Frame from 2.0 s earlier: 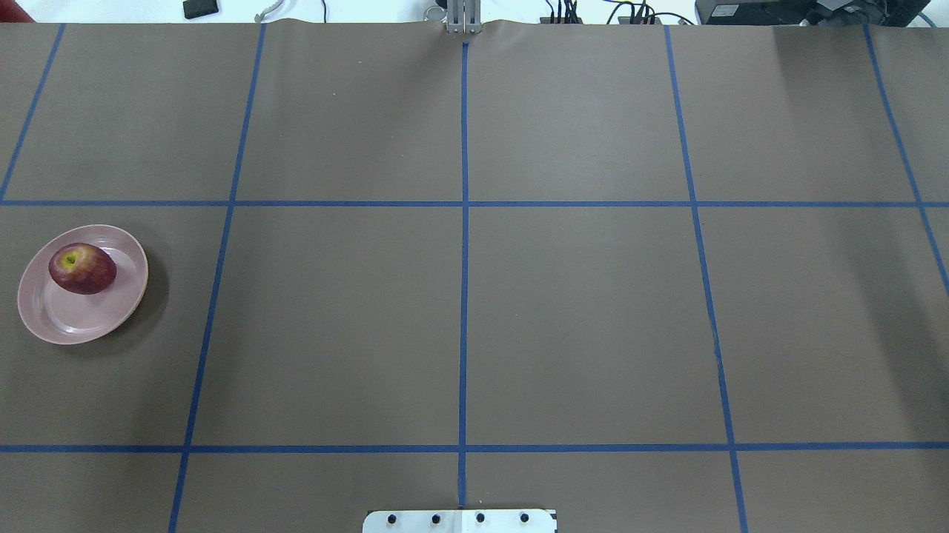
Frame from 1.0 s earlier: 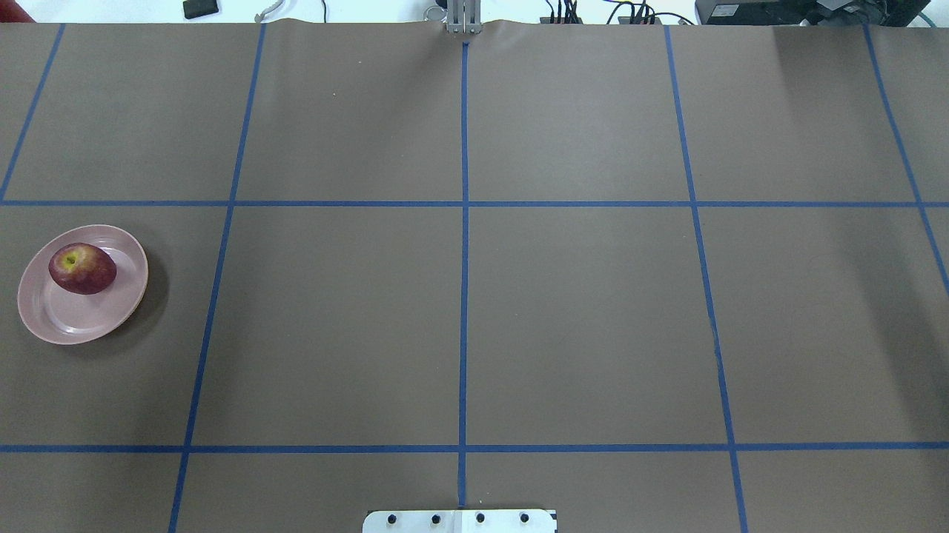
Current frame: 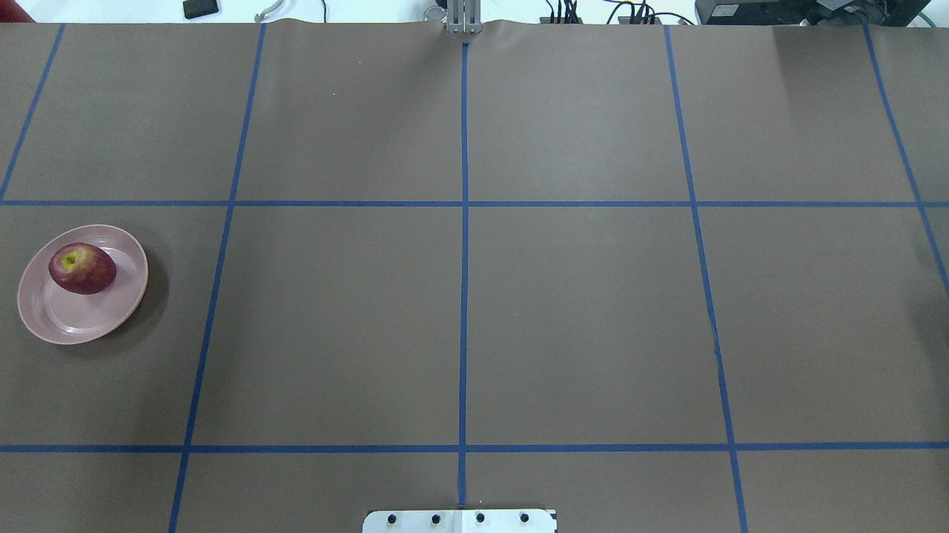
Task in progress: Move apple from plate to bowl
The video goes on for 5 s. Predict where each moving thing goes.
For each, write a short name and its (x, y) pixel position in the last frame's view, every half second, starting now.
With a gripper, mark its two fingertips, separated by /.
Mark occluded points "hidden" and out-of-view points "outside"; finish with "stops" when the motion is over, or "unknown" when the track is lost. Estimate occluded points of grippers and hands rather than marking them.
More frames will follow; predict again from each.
small pink bowl: hidden hidden hidden (881, 177) (664, 194) (525, 233) (466, 237) (465, 238) (466, 239) (467, 240) hidden
robot's right gripper: outside outside outside (842, 181)/(844, 180) (615, 200)/(618, 200) (471, 239)/(474, 239) (426, 241)/(429, 241) (420, 238)/(423, 238) (426, 242)/(433, 241) (404, 232)/(437, 232) (435, 146)/(496, 148)

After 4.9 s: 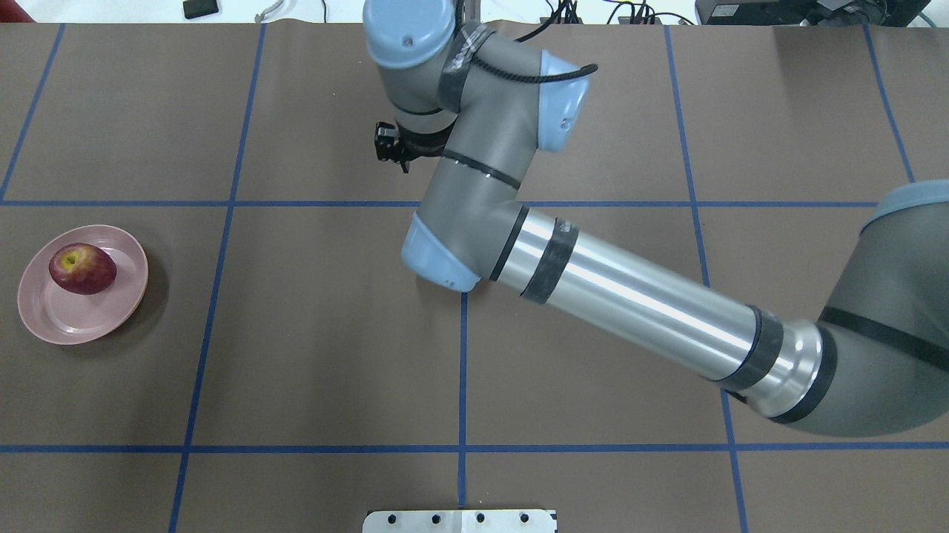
red apple: (83, 268) (83, 268) (83, 268) (83, 268) (83, 268) (83, 268) (83, 268) (86, 269) (124, 243) (229, 217) (336, 217)
robot's left gripper: outside outside outside outside (12, 225)/(65, 235) (49, 251)/(100, 262) (59, 260)/(108, 273) (72, 268)/(116, 280) (101, 253)/(141, 263) (208, 208)/(254, 213) (356, 217)/(404, 215)
robot's right gripper: (407, 172)/(467, 175) (568, 105)/(627, 100) (773, 77)/(826, 63) outside outside outside outside outside outside outside outside

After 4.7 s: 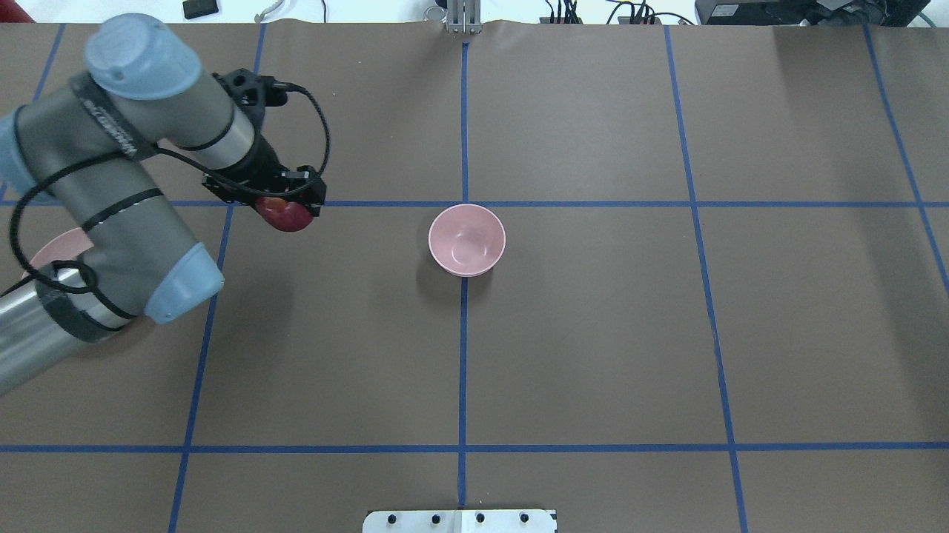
red apple: (285, 207) (374, 225) (463, 243) (470, 244) stops
robot's left gripper: (274, 210)/(321, 212) (400, 225)/(448, 221) (439, 248)/(485, 244) (449, 249)/(494, 246) (446, 247)/(499, 244) (417, 227)/(474, 223) (270, 195)/(329, 206) (57, 156)/(112, 178) outside outside outside

